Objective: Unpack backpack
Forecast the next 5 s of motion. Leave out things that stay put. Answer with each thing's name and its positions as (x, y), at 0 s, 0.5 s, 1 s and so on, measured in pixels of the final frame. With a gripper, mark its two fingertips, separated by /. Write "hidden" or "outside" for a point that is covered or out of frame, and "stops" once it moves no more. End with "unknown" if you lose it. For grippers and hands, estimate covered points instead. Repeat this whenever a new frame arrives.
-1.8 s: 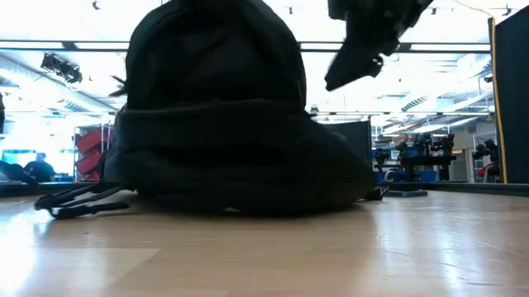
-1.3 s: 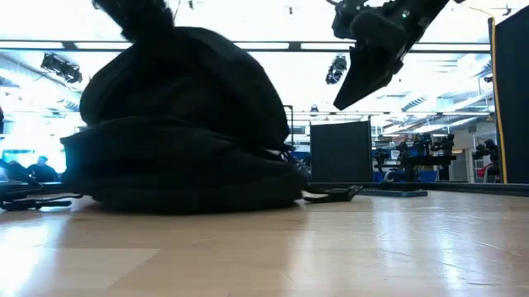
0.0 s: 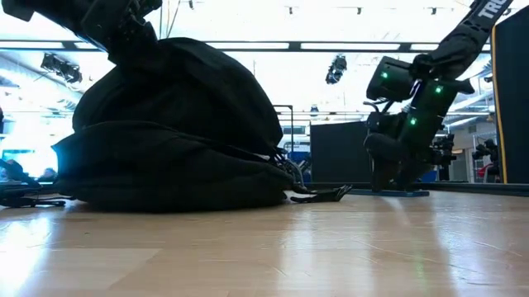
black backpack: (174, 134) (174, 134) (174, 134) (174, 134) (174, 134) (174, 134) (174, 134) (190, 122) (207, 114) (207, 112) (196, 119)
flat blue case: (389, 193) (387, 193) (388, 193) (390, 193) (380, 191) (344, 172) (341, 134) (303, 41) (241, 87) (211, 130) hidden
robot's left gripper: (189, 78)/(189, 78) (189, 78)/(189, 78) (188, 79)/(188, 79) (188, 80)/(188, 80) (188, 80)/(188, 80) (187, 81)/(187, 81) (188, 80)/(188, 80) (207, 38)/(207, 38) (218, 9)/(218, 9) (224, 9)/(224, 9) (220, 25)/(220, 25)
robot's right gripper: (374, 192)/(396, 190) (361, 180)/(382, 180) (385, 196)/(406, 194) (394, 206)/(413, 205) (377, 194)/(396, 200) (350, 162)/(366, 185) (371, 131)/(378, 172) (323, 14)/(312, 75) (264, 68)/(269, 108) (229, 105)/(249, 122) (246, 105)/(256, 121)

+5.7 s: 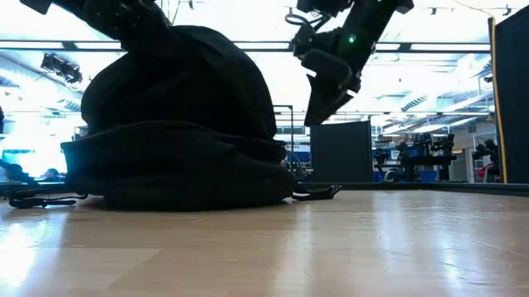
black backpack: (180, 128) (180, 131) (176, 140) (176, 141) (176, 141) (174, 141) (157, 144) (149, 150) (153, 153) (159, 153) (160, 153)
robot's left gripper: (202, 63)/(202, 62) (213, 38)/(205, 28) (230, 33)/(226, 17) (267, 72)/(268, 65) (272, 79)/(274, 74) (270, 83)/(272, 78) (269, 85)/(260, 86) (291, 122)/(284, 147) (295, 140)/(288, 162) (303, 131)/(298, 152) (303, 136)/(299, 151)
robot's right gripper: (307, 124)/(314, 124) (300, 148)/(307, 150) (299, 161)/(304, 164) (298, 163)/(303, 166) (298, 196)/(302, 196) (297, 193)/(297, 193) (283, 175)/(283, 175) (272, 152)/(272, 152) (299, 170)/(299, 170) (299, 163)/(299, 163) (298, 159)/(298, 159)

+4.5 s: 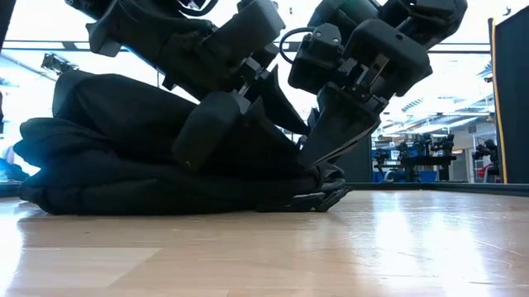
black backpack: (159, 153) (160, 153) (167, 152) (177, 152) (178, 152) (181, 152) (176, 149) (171, 147) (171, 146) (171, 144) (172, 141)
robot's left gripper: (303, 131)/(298, 152) (303, 136)/(299, 151) (294, 141)/(290, 157) (311, 126)/(309, 139) (306, 135)/(306, 135) (292, 136)/(292, 136) (280, 115)/(280, 115) (281, 111)/(281, 111) (288, 89)/(288, 89) (283, 72)/(283, 72) (258, 77)/(258, 77)
robot's right gripper: (299, 163)/(299, 163) (298, 159)/(298, 159) (302, 157)/(302, 157) (294, 147)/(294, 147) (284, 138)/(284, 138) (330, 140)/(314, 162) (306, 159)/(300, 155) (292, 139)/(289, 127) (285, 144)/(281, 133) (290, 151)/(289, 150) (303, 155)/(303, 155)

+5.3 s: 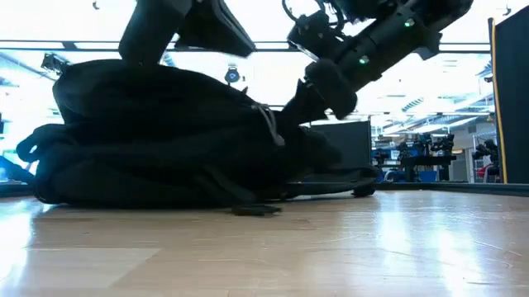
black backpack: (172, 139) (165, 134) (162, 130) (162, 130) (162, 130) (162, 130) (164, 130) (178, 134) (194, 137) (221, 149) (254, 158)
robot's left gripper: (253, 53)/(253, 53) (239, 59)/(239, 59) (257, 76)/(252, 89) (263, 92)/(254, 123) (267, 101)/(259, 127) (240, 59)/(241, 69) (234, 100)/(247, 98) (238, 104)/(252, 103) (242, 121)/(242, 121) (186, 105)/(186, 105) (120, 120)/(120, 120)
robot's right gripper: (269, 128)/(269, 128) (249, 112)/(249, 112) (245, 102)/(245, 102) (244, 101)/(244, 101) (243, 100)/(243, 100) (245, 101)/(245, 101) (241, 91)/(241, 91) (240, 89)/(240, 89) (243, 96)/(243, 96) (286, 153)/(286, 153) (373, 195)/(373, 195)

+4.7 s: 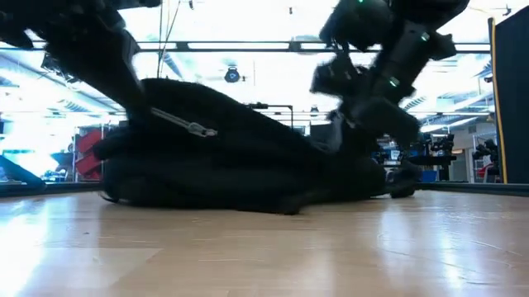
black backpack: (231, 154) (269, 160) (269, 154) (289, 120) (299, 123) (320, 121) (360, 110) (371, 113) (374, 120) (377, 125) (379, 128)
robot's left gripper: (151, 114)/(151, 114) (134, 113)/(134, 113) (181, 83)/(181, 83) outside outside (247, 8)/(247, 8) (186, 89)/(186, 89) (201, 129)/(201, 129) (225, 84)/(225, 84) stops
robot's right gripper: (322, 179)/(322, 179) (371, 184)/(371, 183) (327, 36)/(323, 46) (267, 22)/(267, 39) (282, 78)/(293, 68) (309, 45)/(309, 44) (401, 32)/(401, 32) (418, 36)/(415, 38) outside (209, 16)/(223, 30) (329, 114)/(330, 104)

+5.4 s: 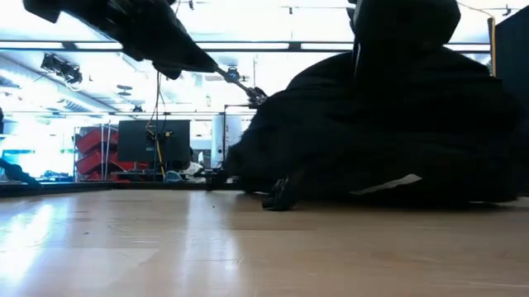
black backpack: (380, 130) (332, 140) (326, 146) (317, 153) (324, 153) (331, 153) (333, 155) (335, 157) (342, 156) stops
robot's left gripper: (214, 66)/(214, 66) (235, 82)/(235, 82) (283, 82)/(283, 82) (276, 111)/(276, 111) (281, 115)/(281, 115) (292, 100)/(292, 100) (298, 88)/(298, 88) (292, 103)/(292, 103) (225, 142)/(225, 142) (239, 116)/(238, 115) (247, 101)/(242, 93)
robot's right gripper: (356, 95)/(355, 84) (317, 102)/(317, 92) (320, 115)/(320, 106) (301, 158)/(302, 148) (313, 163)/(316, 159) (312, 61)/(311, 67) (305, 130)/(308, 119) (312, 154)/(312, 151) (348, 153)/(348, 153) (344, 160)/(343, 156) (311, 80)/(302, 98)

